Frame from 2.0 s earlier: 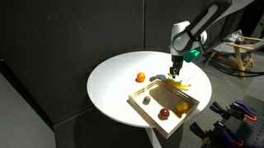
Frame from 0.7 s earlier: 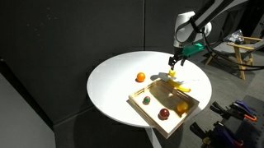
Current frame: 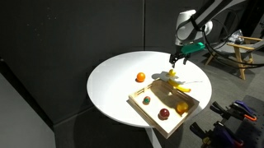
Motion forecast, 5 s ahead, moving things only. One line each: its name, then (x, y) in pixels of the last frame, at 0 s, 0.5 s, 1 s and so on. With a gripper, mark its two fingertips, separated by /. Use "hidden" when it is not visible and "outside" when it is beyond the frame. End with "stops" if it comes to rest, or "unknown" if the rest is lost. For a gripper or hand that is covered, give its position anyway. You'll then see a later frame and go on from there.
gripper: (184, 64)/(174, 67) (185, 65)/(174, 68) (182, 67)/(173, 70) (178, 69)/(169, 73) (177, 70)/(169, 76) (177, 72)/(170, 78) (175, 78)/(168, 86) (174, 84)/(166, 93) (169, 88)/(161, 96) (166, 90)/(157, 98) (165, 90)/(157, 98)

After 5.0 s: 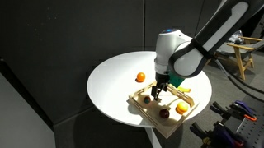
gripper: (165, 90)/(157, 98) (165, 90)/(157, 98) (165, 90)/(156, 98) (163, 89)/(155, 97) (161, 89)/(153, 96) (159, 89)/(151, 97) (158, 90)/(149, 98) (156, 91)/(148, 98) stops

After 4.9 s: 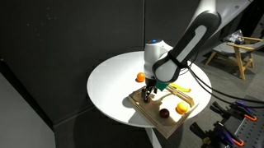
red toy strawberry: (147, 100) (148, 99) (148, 98) (148, 97) (148, 95) (149, 90) (153, 82) (159, 73) (165, 69) (171, 67) (173, 69)
gripper: (155, 92)/(147, 100) (155, 93)/(147, 100) (153, 96)/(149, 99) (152, 95)/(148, 98) (152, 92)/(148, 96) (154, 88)/(149, 92) (157, 80)/(153, 83) (164, 72)/(159, 75) (170, 68)/(165, 71) (176, 66)/(170, 68) (178, 69)/(173, 71)

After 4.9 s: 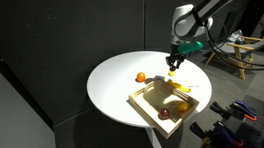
red toy strawberry: (173, 68) (174, 70) (174, 70) (174, 70) (174, 69) (176, 67) (179, 65) (181, 66) (181, 70) (182, 73) (183, 75)
gripper: (178, 68)/(172, 70) (179, 70)/(174, 71) (180, 70)/(174, 71) (180, 70)/(174, 71) (180, 70)/(174, 71) (180, 67)/(174, 68) (184, 65)/(178, 66) (184, 66)/(179, 67) (185, 70)/(179, 72) (187, 74)/(181, 75) (187, 75)/(182, 76)

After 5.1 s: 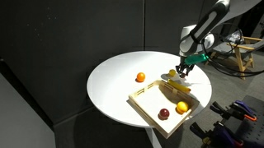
red toy strawberry: (183, 76) (182, 78) (180, 79) stops
gripper: (187, 75)/(181, 77) (187, 76)/(181, 77) (189, 74)/(179, 76) (189, 72)/(178, 75) (190, 68)/(179, 71) (191, 65)/(181, 69) (192, 65)/(182, 68) (192, 63)/(183, 67) (196, 61)/(186, 65) (202, 59)/(192, 63) (207, 55)/(197, 59)

